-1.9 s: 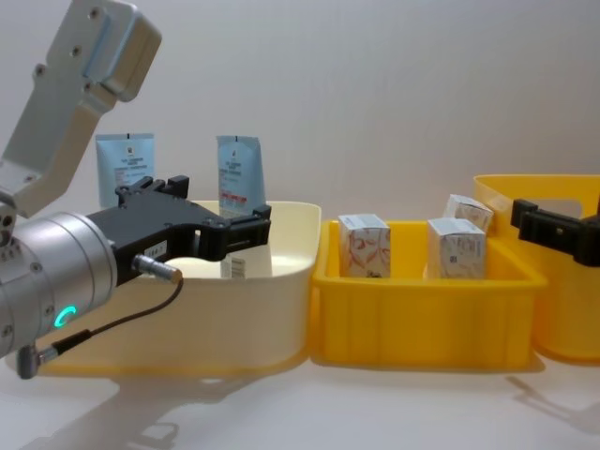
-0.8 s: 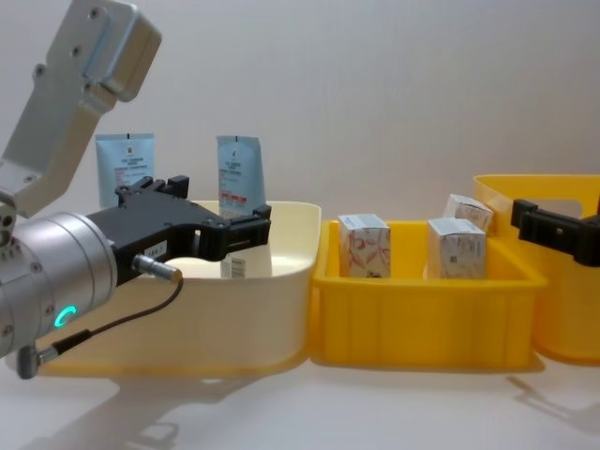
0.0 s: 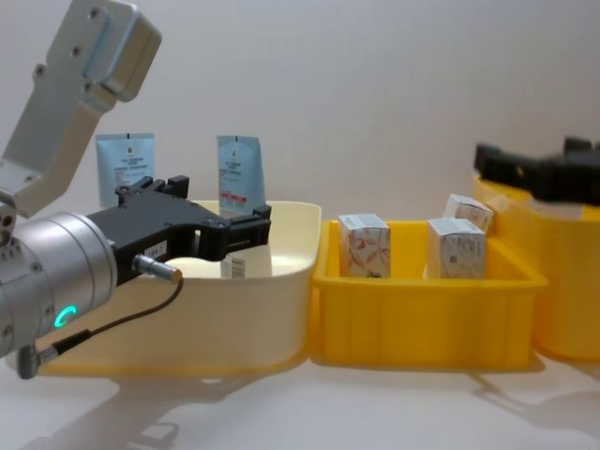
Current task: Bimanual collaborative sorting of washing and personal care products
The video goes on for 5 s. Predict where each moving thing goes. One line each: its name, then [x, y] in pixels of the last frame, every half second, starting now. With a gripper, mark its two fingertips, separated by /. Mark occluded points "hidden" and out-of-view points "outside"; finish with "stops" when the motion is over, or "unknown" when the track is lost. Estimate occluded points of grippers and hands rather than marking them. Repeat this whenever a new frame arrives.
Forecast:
right gripper: [481, 157]/[570, 151] [441, 67]/[530, 63] [434, 106]/[516, 100] [425, 151]/[506, 144] [417, 196]/[496, 189] [411, 232]/[489, 224] [413, 232]/[491, 224] [401, 231]/[478, 223] [398, 242]/[474, 233] [383, 241]/[459, 233] [399, 246]/[473, 237]

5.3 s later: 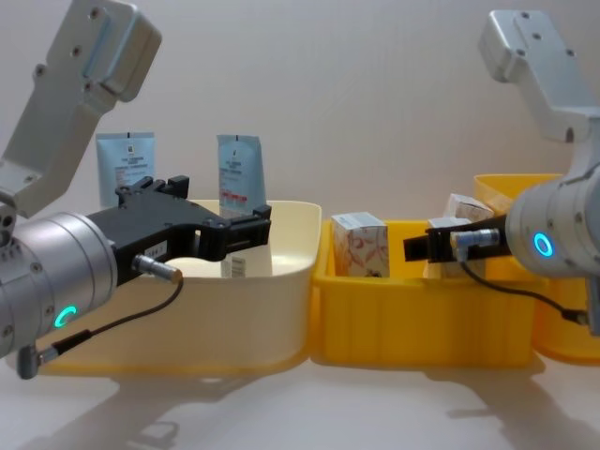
white patterned carton: [457, 279] [453, 279] [455, 258] [473, 179] [524, 74] [585, 70] [598, 139] hidden hidden hidden hidden
right gripper: [408, 249]/[481, 240] [423, 249]/[472, 243] [429, 227]/[474, 221] [450, 143]/[496, 139] [508, 32]/[553, 29] [579, 32]/[594, 29] [590, 101]/[598, 98] [583, 131]/[598, 128] [575, 148]/[598, 145] [598, 96]/[598, 94] outside

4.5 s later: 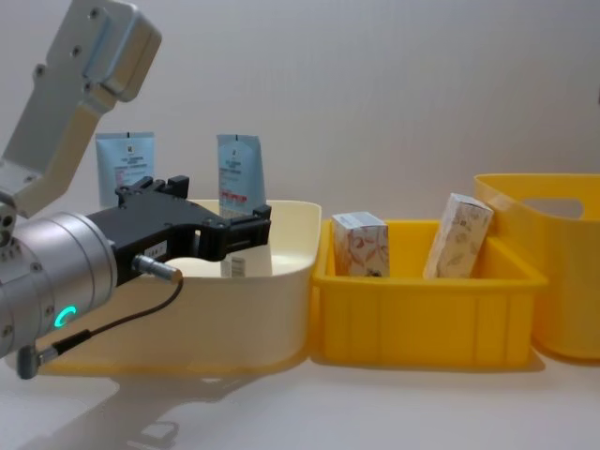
left gripper: [181, 186]/[265, 220] [189, 177]/[270, 210] [194, 172]/[273, 203] [196, 174]/[275, 203] [195, 178]/[272, 207] [196, 184]/[270, 212] [201, 187]/[273, 215] [208, 189]/[278, 216] [212, 189]/[281, 216] [209, 192]/[273, 217] [219, 195]/[262, 213]

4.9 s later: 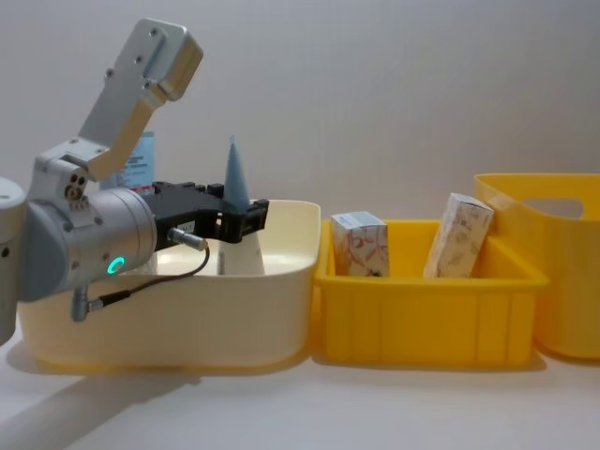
blue and white cleanser tube: [239, 224] [241, 224] [242, 223] [244, 223] [241, 200] [238, 178] [235, 155] [267, 103] [298, 52] [328, 10] [346, 0]
left gripper: [218, 194]/[262, 213] [222, 196]/[258, 212] [225, 198]/[254, 211] [228, 201]/[249, 210] [227, 177]/[248, 186] [226, 153]/[246, 162] [225, 129]/[245, 139] [250, 80]/[270, 85] [275, 30]/[295, 32] [301, 0]/[321, 0] [319, 0]/[339, 0]

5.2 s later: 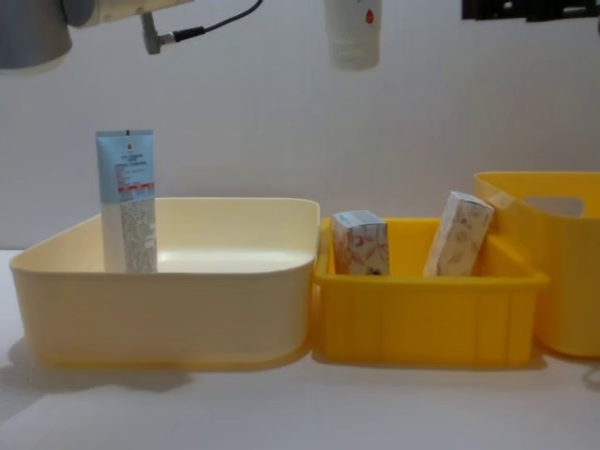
blue and white cleanser tube: [352, 0] [362, 0] [368, 0] [370, 0] [371, 0] [369, 1] [367, 2] stops
left gripper: [324, 0]/[344, 0] [335, 0]/[354, 0] [340, 0]/[360, 0] [342, 0]/[362, 0] [343, 0]/[363, 0] [342, 0]/[361, 0] [340, 0]/[360, 0] [339, 0]/[359, 0] [338, 0]/[358, 0] [338, 0]/[358, 0] outside
right gripper: [465, 7]/[517, 0] [420, 54]/[467, 34] [399, 67]/[441, 43] [392, 53]/[437, 30] [369, 47]/[416, 25] [358, 40]/[403, 21] [347, 33]/[390, 16] [343, 28]/[378, 16] [344, 26]/[372, 18] stops

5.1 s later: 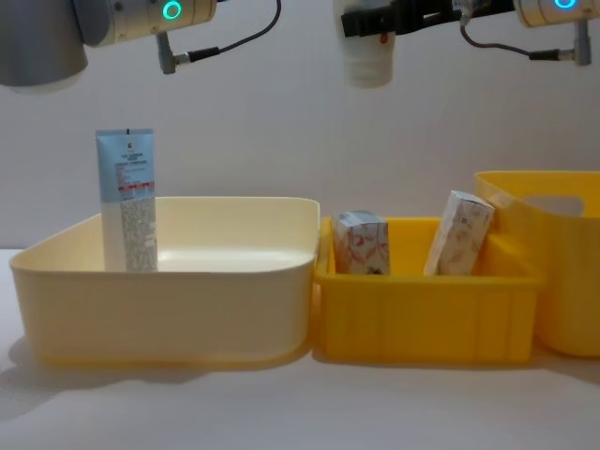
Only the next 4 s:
blue and white cleanser tube: [363, 1] [362, 1] [382, 1] [464, 1] [535, 17] [542, 67] [553, 119] [568, 170] [583, 220]
right gripper: [345, 24]/[371, 19] [345, 24]/[371, 19] [365, 25]/[391, 20] [447, 30]/[475, 24] [517, 50]/[544, 43] [528, 104]/[554, 94] [529, 129]/[560, 113] [532, 145]/[569, 124] [535, 161]/[577, 134]

